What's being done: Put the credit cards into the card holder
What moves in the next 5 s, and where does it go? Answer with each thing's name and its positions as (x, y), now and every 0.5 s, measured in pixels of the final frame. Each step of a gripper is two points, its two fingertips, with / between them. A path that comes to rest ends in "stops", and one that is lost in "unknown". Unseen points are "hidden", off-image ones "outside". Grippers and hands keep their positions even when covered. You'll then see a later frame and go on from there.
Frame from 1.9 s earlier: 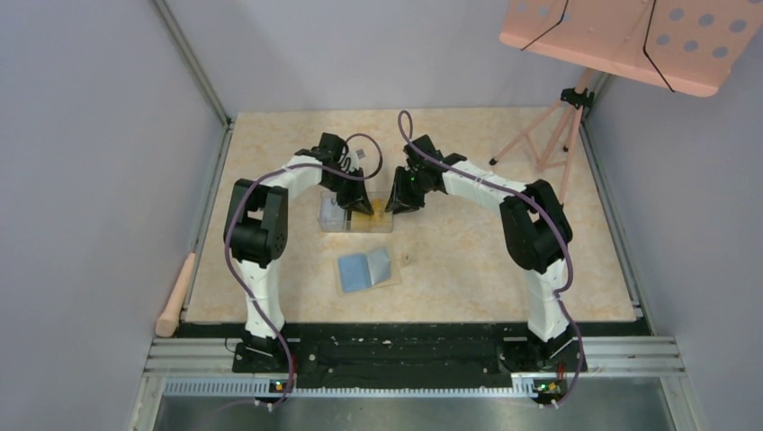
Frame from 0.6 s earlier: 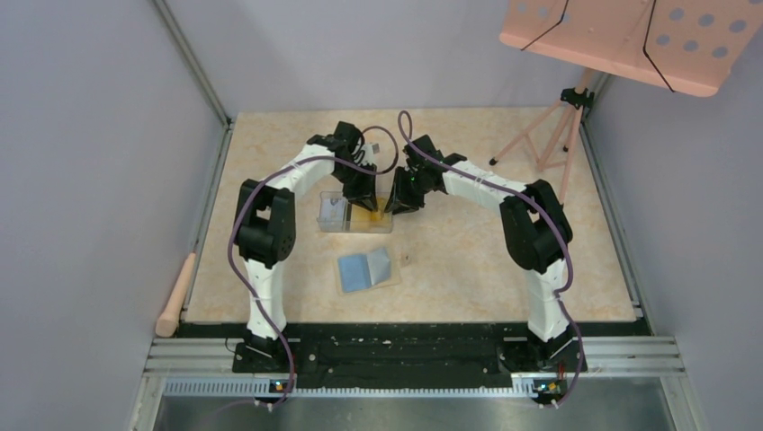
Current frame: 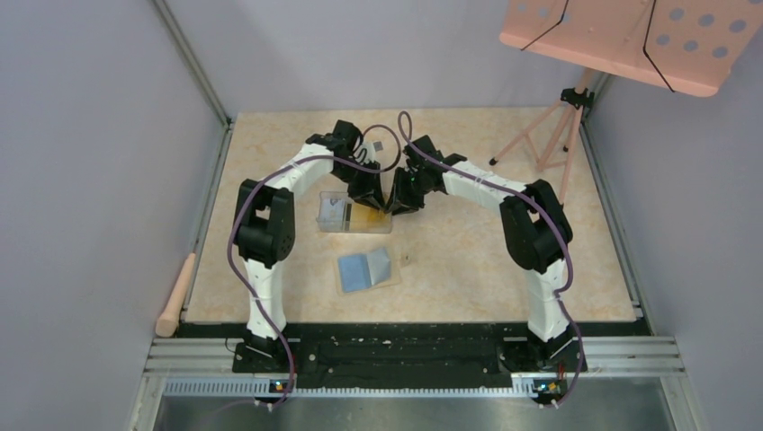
gold credit card: (370, 214) (375, 202) (372, 191) (370, 190) (371, 196) (382, 221) (392, 250) (394, 252) (396, 261) (394, 265) (391, 266)
card holder with blue sleeves: (368, 269) (368, 269) (368, 269) (368, 269) (368, 269) (369, 269) (370, 269) (384, 266) (388, 265) stops
robot's left gripper: (382, 209)/(385, 208) (379, 206)/(379, 206) (360, 185)/(360, 185) (363, 189)/(363, 189) (361, 198)/(363, 195) (341, 248)/(347, 245) (335, 279)/(343, 274) (355, 274)/(361, 270) stops
robot's right gripper: (386, 212)/(391, 213) (384, 206)/(396, 210) (392, 180)/(411, 188) (374, 186)/(380, 191) (370, 194)/(371, 194) (384, 215)/(384, 215) (394, 249)/(394, 249) (395, 251)/(395, 251) (397, 262)/(397, 262) (394, 264)/(394, 264) (390, 267)/(390, 267)

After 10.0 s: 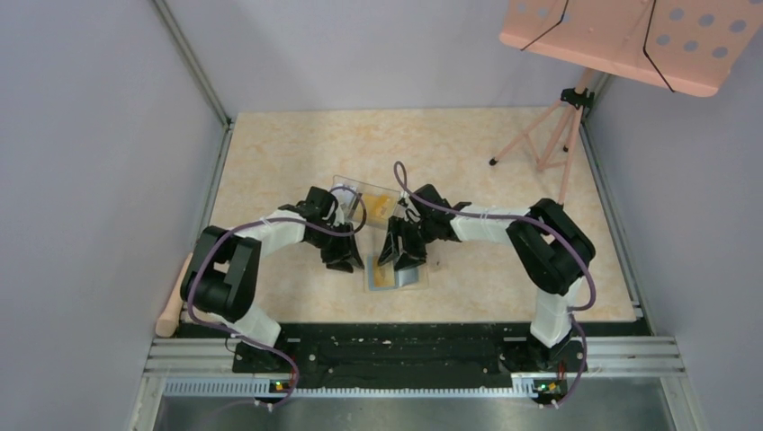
robot's left gripper: (353, 270)/(363, 267) (365, 266)/(371, 263) (365, 266)/(371, 263) (370, 269)/(376, 266) (373, 269)/(375, 268) (375, 268)/(379, 268) (372, 271)/(378, 271) (374, 270)/(377, 271) (376, 267)/(384, 268) (373, 274)/(382, 276) (370, 277)/(383, 282)
robot's right gripper: (379, 264)/(394, 268) (392, 269)/(394, 269) (394, 273)/(394, 273) stops

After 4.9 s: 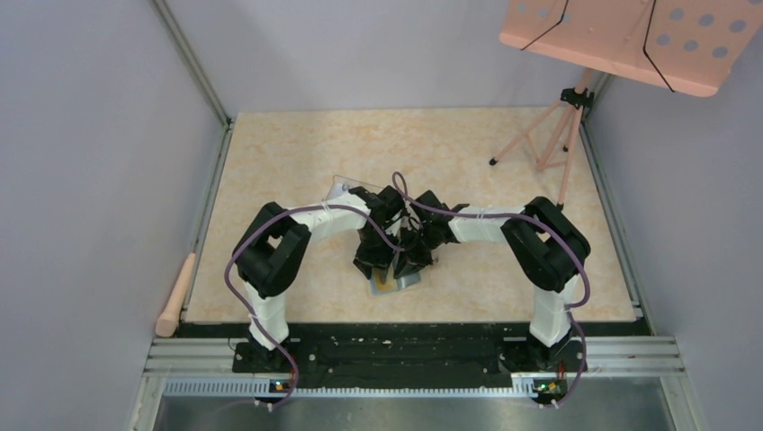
gold credit card: (386, 276) (388, 277) (391, 273) (392, 274) (397, 268) (380, 261) (386, 266) (396, 270) (399, 270) (399, 271) (405, 270)
robot's left gripper: (370, 278)/(383, 282) (375, 279)/(379, 280) (386, 272)/(391, 273) (390, 265)/(394, 265) (394, 258)/(394, 258) (373, 254)/(373, 254) (379, 254)/(388, 255) (396, 260)/(404, 260) (394, 241)/(404, 240) (350, 246)/(359, 243) (356, 265)/(363, 263)
robot's right gripper: (395, 277)/(395, 277) (397, 279)/(397, 279) (397, 278)/(397, 278) (394, 265)/(396, 266) (399, 253)/(411, 257) (406, 254)/(421, 258) (404, 251)/(419, 257) (406, 248)/(421, 254) (408, 243)/(424, 248) (402, 256)/(402, 256) (407, 268)/(409, 268)

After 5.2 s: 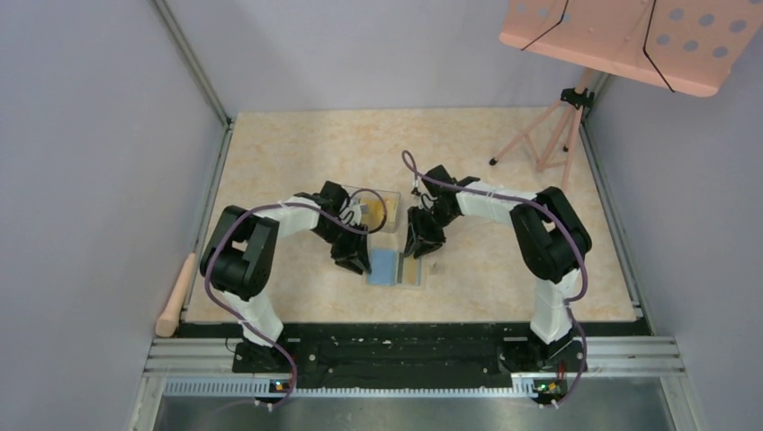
gold credit card: (376, 212) (376, 211) (376, 211) (376, 211) (376, 211) (376, 210) (377, 207) (384, 197) (384, 180) (389, 183) (391, 194)
robot's left gripper: (363, 272)/(370, 271) (362, 217)/(371, 215) (361, 206)/(367, 204) (367, 221)/(375, 219) (373, 220)/(373, 220) (377, 217)/(377, 217) (384, 215)/(384, 215) (380, 200)/(380, 200) (381, 191)/(381, 191) (384, 190)/(384, 190) (380, 203)/(382, 202)
robot's right gripper: (406, 255)/(415, 256) (396, 215)/(412, 219) (393, 211)/(401, 214) (394, 212)/(397, 214) (394, 212)/(397, 214) (394, 212)/(397, 214) (394, 212)/(397, 214) (387, 201)/(404, 207) (394, 190)/(404, 197) (391, 184)/(393, 187) (393, 191)/(393, 191)

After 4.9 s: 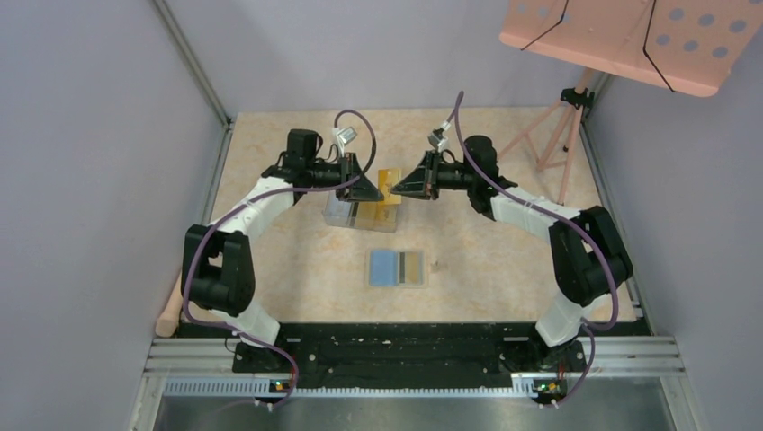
gold credit card: (389, 187) (399, 223) (401, 259) (404, 264) (404, 265) (400, 267) (396, 266) (393, 265) (398, 266) (392, 267) (392, 268)
robot's left gripper: (382, 198)/(383, 197) (370, 235)/(373, 233) (360, 260)/(360, 260) (359, 265)/(359, 265) (365, 269)/(365, 269) (366, 270)/(366, 270) (367, 270)/(367, 270) (367, 270)/(367, 270) (368, 270)/(368, 270) stops
robot's right gripper: (392, 189)/(392, 190) (405, 224)/(405, 225) (403, 262)/(403, 262) (406, 266)/(406, 266) (406, 270)/(406, 270) (401, 269)/(401, 269) (394, 271)/(394, 271) (385, 266)/(397, 268) (388, 267)/(405, 269) (388, 270)/(395, 270) (384, 270)/(401, 271)

